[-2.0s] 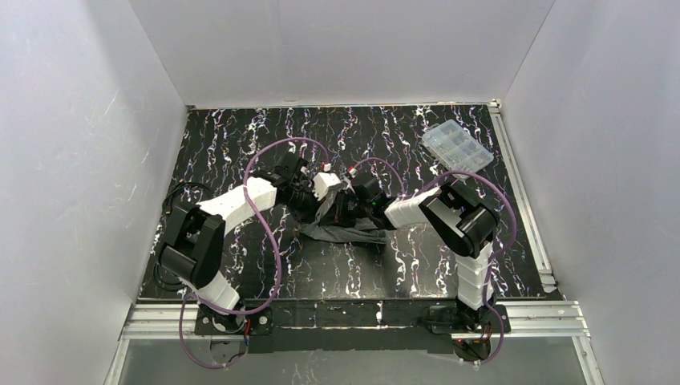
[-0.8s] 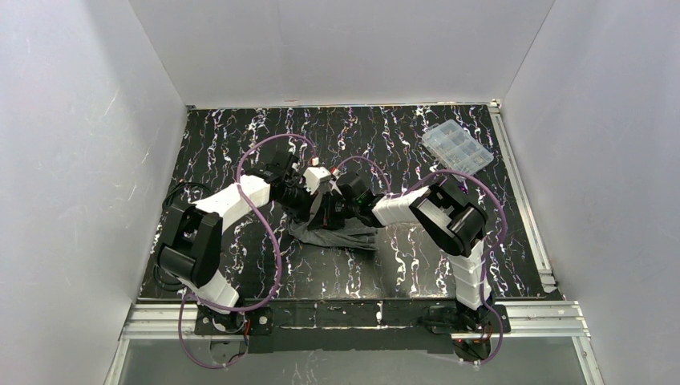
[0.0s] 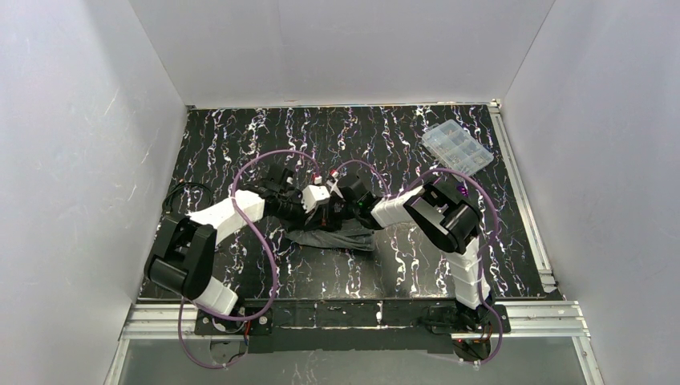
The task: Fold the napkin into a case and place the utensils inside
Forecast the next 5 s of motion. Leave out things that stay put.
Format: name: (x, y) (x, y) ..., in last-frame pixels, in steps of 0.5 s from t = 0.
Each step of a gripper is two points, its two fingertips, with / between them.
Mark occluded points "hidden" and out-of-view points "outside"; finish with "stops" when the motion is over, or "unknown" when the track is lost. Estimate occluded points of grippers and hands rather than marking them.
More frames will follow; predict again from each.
robot's right gripper: (305, 228)/(306, 229) (310, 221)/(316, 224) (336, 209)/(344, 211) (360, 234)/(372, 226) (357, 251)/(368, 223) (358, 264)/(364, 235) (356, 251)/(362, 232) (355, 258)/(360, 238) (358, 241)/(360, 238) (357, 231)/(357, 230) (351, 225)/(351, 224)

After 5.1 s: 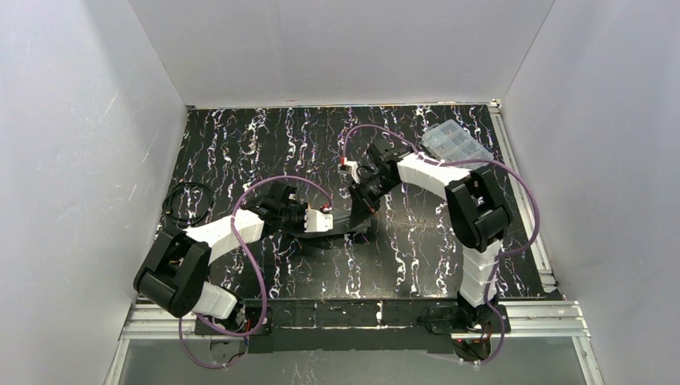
grey cloth napkin: (334, 222) (333, 221) (331, 221) (330, 222) (330, 222) (328, 221) (327, 220) (326, 220) (324, 219) stops
robot's left gripper: (302, 222)/(302, 223) (302, 221)/(302, 223) (299, 221)/(299, 224) (321, 226)/(320, 230) (324, 227)/(324, 228) (318, 222)/(318, 224) (316, 223)/(317, 224) (314, 223)/(315, 224) (313, 224)/(313, 225) (313, 224)/(313, 225) (302, 203)/(304, 207)
robot's right gripper: (350, 225)/(350, 225) (357, 227)/(358, 227) (356, 227)/(357, 227) (356, 228)/(356, 228) (356, 229)/(356, 229) (354, 227)/(355, 227) (344, 214)/(357, 212) (351, 198)/(361, 195) (336, 219)/(337, 219) (326, 218)/(327, 218) (325, 216)/(325, 216)

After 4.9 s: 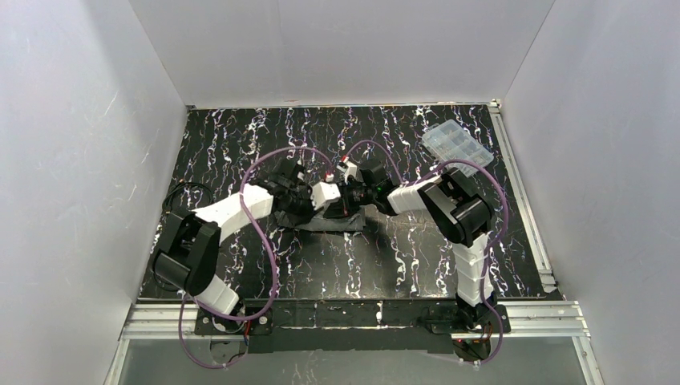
robot's left gripper: (308, 217)/(309, 221) (288, 199)/(290, 202) (292, 201)/(294, 204) (295, 215)/(297, 216) (295, 215)/(296, 216) (297, 217)/(298, 218) (293, 206)/(296, 209) (290, 200)/(293, 203) (291, 209)/(292, 210) stops
robot's right gripper: (324, 216)/(325, 216) (326, 217)/(326, 217) (327, 218)/(327, 218) (327, 218)/(327, 218) (313, 201)/(314, 200) (303, 218)/(303, 218) (299, 218)/(300, 218) stops

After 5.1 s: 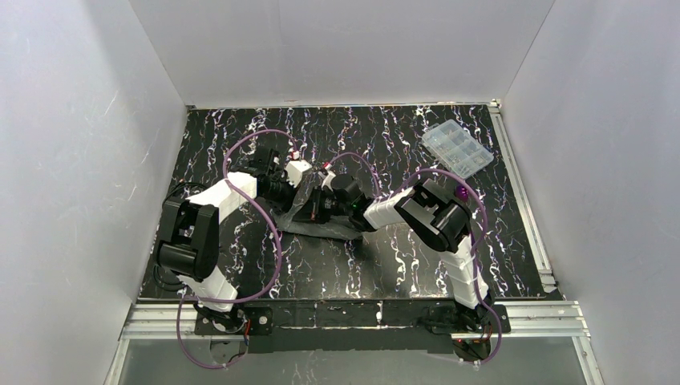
robot's right gripper: (293, 218)/(293, 218) (293, 214)/(293, 214) (293, 217)/(293, 217) (293, 217)/(293, 217) (291, 213)/(291, 213) (297, 208)/(297, 208) (310, 198)/(310, 198) (338, 219)/(340, 219) (353, 234)/(360, 228) (351, 240)/(366, 224) (391, 189)/(417, 191)

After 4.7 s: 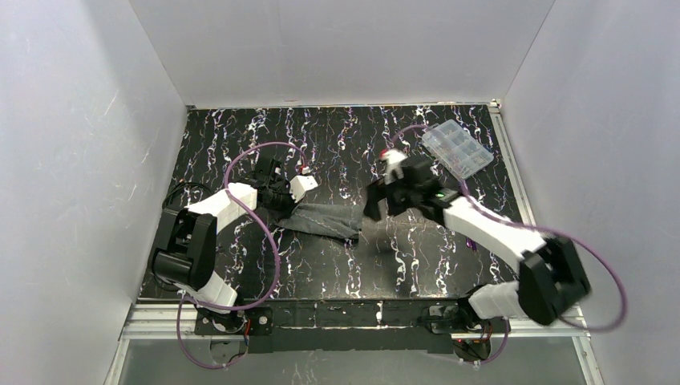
robot's right gripper: (364, 213)/(386, 203) (376, 205)/(403, 201) (352, 227)/(370, 214) (339, 240)/(356, 227) (348, 237)/(351, 234) (347, 230)/(356, 224) (349, 227)/(349, 227) (344, 215)/(344, 215) (346, 211)/(346, 211) (347, 210)/(347, 210) (353, 210)/(353, 210)

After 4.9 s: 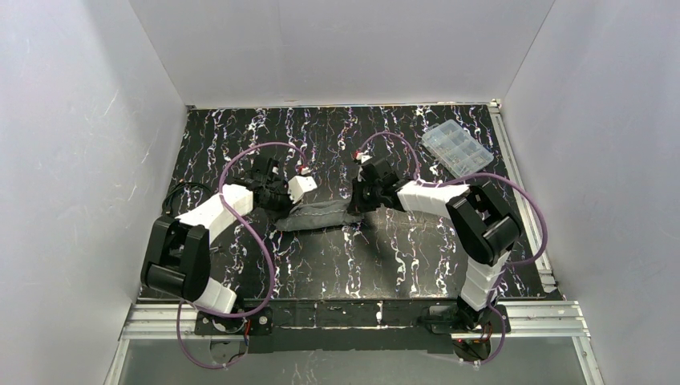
robot's left gripper: (287, 215)/(288, 216) (293, 221)/(293, 222) (295, 227)/(295, 229) (294, 226)/(294, 227) (294, 225)/(294, 227) (294, 225)/(294, 227) (294, 225)/(294, 227) (287, 227)/(288, 237) (280, 222)/(281, 233) (295, 223)/(287, 253) (297, 216)/(291, 237)
robot's right gripper: (351, 210)/(351, 210) (351, 211)/(351, 211) (353, 208)/(353, 208) (348, 203)/(358, 203) (355, 206)/(362, 208) (330, 214)/(331, 215) (331, 211)/(332, 211) (331, 210)/(332, 210) stops

